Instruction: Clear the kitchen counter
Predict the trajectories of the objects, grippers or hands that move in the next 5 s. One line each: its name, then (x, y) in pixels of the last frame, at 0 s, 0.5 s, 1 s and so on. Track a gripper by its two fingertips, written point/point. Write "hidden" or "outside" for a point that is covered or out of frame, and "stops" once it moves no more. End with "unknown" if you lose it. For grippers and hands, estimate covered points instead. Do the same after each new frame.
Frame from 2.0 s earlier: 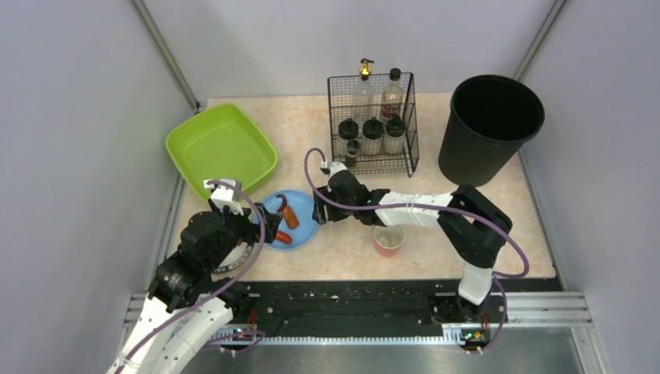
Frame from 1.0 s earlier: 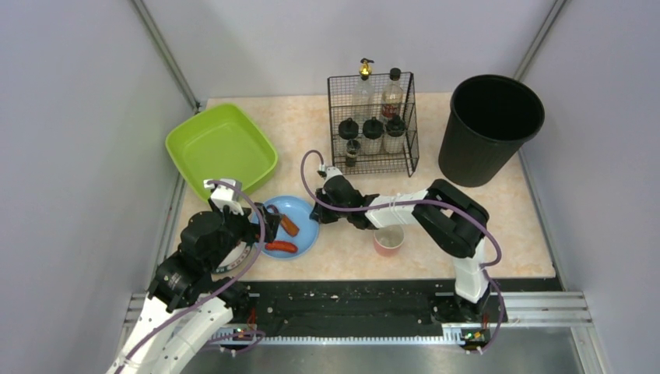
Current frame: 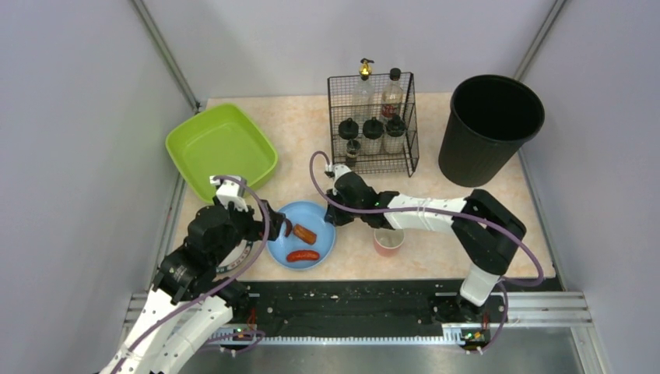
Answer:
blue plate: (301, 235) (306, 233) (312, 223) (315, 222) (315, 225) (318, 227) (320, 229) (321, 228) (325, 215) (332, 185) (372, 130)
red sausage: (302, 255) (309, 255) (315, 246) (318, 247) (318, 250) (320, 253) (323, 255) (324, 254) (325, 241) (328, 212) (359, 154)
brown rectangular meat piece: (304, 233) (310, 231) (317, 222) (319, 222) (319, 225) (324, 235) (327, 237) (328, 239) (330, 227) (336, 200) (371, 145)
dark curved octopus tentacle: (287, 226) (291, 224) (296, 214) (297, 213) (298, 217) (303, 231) (306, 233) (306, 235) (308, 227) (313, 197) (350, 135)
robot's left gripper: (254, 211)/(283, 214) (255, 219)/(283, 215) (271, 233)/(292, 228) (284, 234)/(296, 230) (291, 226)/(292, 226) (293, 228)/(294, 227) (297, 229)/(298, 229) (297, 229)/(299, 228) (283, 225)/(293, 220) (265, 216)/(278, 212) (254, 208)/(273, 209)
robot's right gripper: (326, 218)/(327, 218) (332, 214)/(333, 214) (341, 203)/(341, 203) (344, 201)/(345, 200) (343, 205)/(344, 205) (343, 208)/(346, 206) (340, 215)/(350, 209) (342, 211)/(343, 211) (347, 203)/(348, 203) (356, 185)/(357, 185) (387, 135)/(388, 136)

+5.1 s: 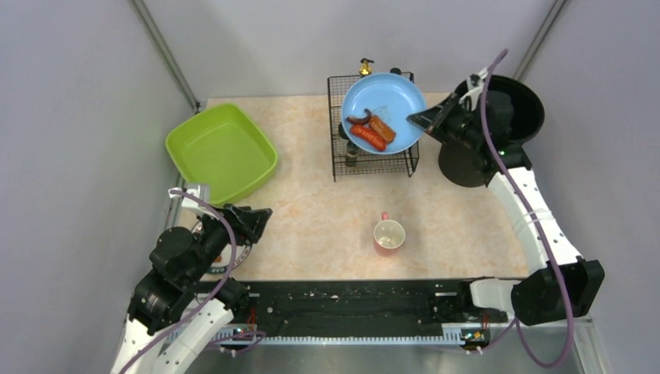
blue plate: (384, 114) (444, 90) (492, 77) (513, 87) (518, 90) (507, 92) (500, 90) (506, 78) (497, 68) (462, 63) (411, 103)
red sausage: (368, 137) (420, 107) (463, 91) (483, 101) (490, 109) (486, 115) (484, 120) hidden hidden hidden hidden
brown rectangular meat piece: (382, 129) (437, 103) (480, 91) (500, 99) (505, 105) (498, 109) (493, 113) hidden hidden hidden hidden
dark curved octopus tentacle: (361, 118) (419, 88) (468, 75) (490, 86) (497, 93) (490, 99) (485, 103) hidden hidden hidden hidden
robot's right gripper: (410, 118)/(411, 119) (468, 103)/(469, 105) (514, 96)/(515, 98) (535, 105)/(536, 107) (540, 106)/(541, 107) (527, 101)/(529, 102) (520, 90)/(523, 90) (517, 82)/(520, 82) (533, 67)/(535, 68) (495, 67)/(498, 67) (416, 109)/(418, 109)

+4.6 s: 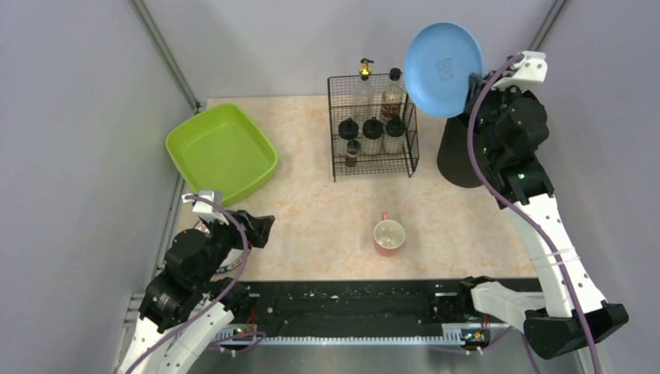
blue plate: (443, 70) (399, 115) (355, 160) (318, 198) (313, 208) (316, 209) (309, 199) (291, 171) (261, 141) (228, 140) (224, 146)
robot's left gripper: (245, 214)/(272, 216) (246, 214)/(274, 215) (261, 216)/(286, 217) (272, 221)/(292, 220) (282, 217)/(290, 217) (290, 214)/(292, 214) (282, 206)/(284, 206) (272, 186)/(275, 186) (247, 156)/(249, 154) (210, 157)/(211, 155) (208, 166)/(209, 164)
robot's right gripper: (475, 74)/(477, 74) (403, 123)/(405, 123) (355, 166)/(357, 166) (340, 185)/(341, 184) (333, 193)/(334, 192) (336, 195)/(340, 192) (350, 193)/(365, 183) (366, 201)/(382, 190) (371, 220)/(384, 206) (375, 224)/(388, 210) (374, 227)/(387, 213)

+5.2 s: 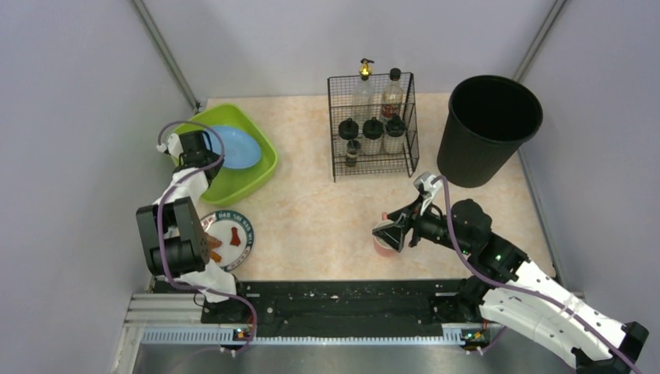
blue plate: (230, 147) (253, 152) (268, 153) (269, 147) (271, 141) (270, 138) (269, 136) (266, 136) (262, 137) stops
green plastic tub: (222, 153) (242, 150) (256, 149) (261, 150) (266, 151) (269, 150) (270, 148) (266, 149) (262, 149) stops
robot's left gripper: (217, 163)/(218, 161) (239, 165)/(241, 163) (261, 173)/(262, 171) (256, 174)/(257, 172) (252, 151)/(254, 149) (255, 146)/(256, 144) (252, 156)/(258, 148) (242, 154)/(256, 137) (235, 158)/(251, 140) (224, 163)/(244, 145) (206, 181)/(228, 162)
robot's right gripper: (374, 230)/(387, 216) (374, 232)/(387, 218) (377, 232)/(389, 218) (377, 232)/(389, 219) (376, 232)/(389, 220) (375, 233)/(389, 220) (376, 233)/(390, 220) (378, 234)/(391, 221) (369, 233)/(389, 218) (353, 218)/(374, 205) (318, 232)/(334, 217)

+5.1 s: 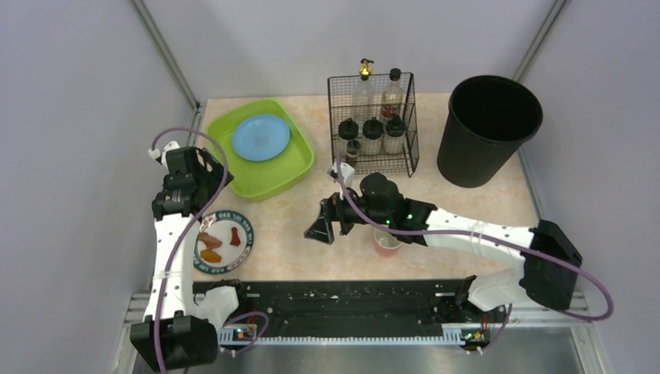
white plate with green rim: (221, 242) (221, 242) (221, 242) (221, 242) (221, 242) (219, 244) (223, 248) (247, 245) (267, 237) (290, 210) (324, 169)
small red drumstick: (235, 237) (235, 237) (235, 237) (235, 237) (235, 237) (233, 239) (236, 242) (260, 238) (280, 229) (304, 203) (339, 166)
brown chicken wing: (209, 241) (209, 241) (209, 241) (209, 241) (209, 241) (209, 245) (211, 251) (235, 249) (255, 241) (277, 213) (310, 171)
orange fried nugget: (210, 255) (210, 255) (210, 255) (210, 255) (210, 255) (211, 260) (216, 266) (240, 263) (260, 254) (282, 227) (312, 187)
robot's left gripper: (203, 195)/(225, 175) (206, 214)/(228, 193) (201, 219)/(223, 198) (200, 221)/(221, 200) (202, 219)/(223, 199) (202, 218)/(224, 198) (202, 218)/(224, 198) (204, 217)/(226, 197) stops
robot's right gripper: (305, 234)/(321, 218) (273, 244)/(289, 232) (258, 238)/(273, 233) (247, 234)/(261, 232) (242, 237)/(250, 236) (244, 237)/(246, 237) (246, 239)/(247, 239) (273, 236)/(274, 236) (290, 227)/(291, 227) (312, 197)/(313, 197) (348, 166)/(349, 166)

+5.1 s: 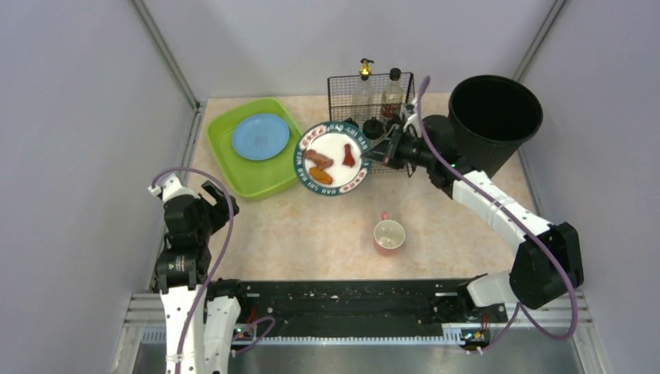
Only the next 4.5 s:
white plate with green rim: (333, 158) (389, 129) (444, 101) (487, 85) (506, 91) (514, 98) (514, 103) (509, 99) (513, 86) (482, 67)
small red drumstick: (349, 155) (402, 131) (456, 107) (499, 94) (517, 100) hidden hidden hidden hidden hidden
brown chicken wing: (319, 159) (375, 127) (431, 94) (475, 76) (494, 83) (499, 94) (498, 105) hidden hidden hidden
orange fried nugget: (321, 176) (371, 142) (422, 108) (462, 89) (480, 96) (488, 107) (491, 118) hidden hidden hidden
robot's left gripper: (209, 216)/(231, 198) (212, 215)/(235, 198) (214, 214)/(237, 198) (217, 213)/(241, 198) (220, 213)/(244, 198) (222, 213)/(246, 198) (222, 212)/(246, 198) (222, 212)/(246, 198) (222, 212)/(246, 198) (226, 211)/(251, 198)
robot's right gripper: (363, 154)/(364, 155) (424, 115)/(424, 116) (473, 104)/(473, 105) (511, 103)/(511, 104) (528, 110)/(529, 111) (537, 120)/(537, 121) (535, 116)/(536, 117) (527, 109)/(528, 109) (538, 95)/(540, 95) (517, 70)/(518, 71)

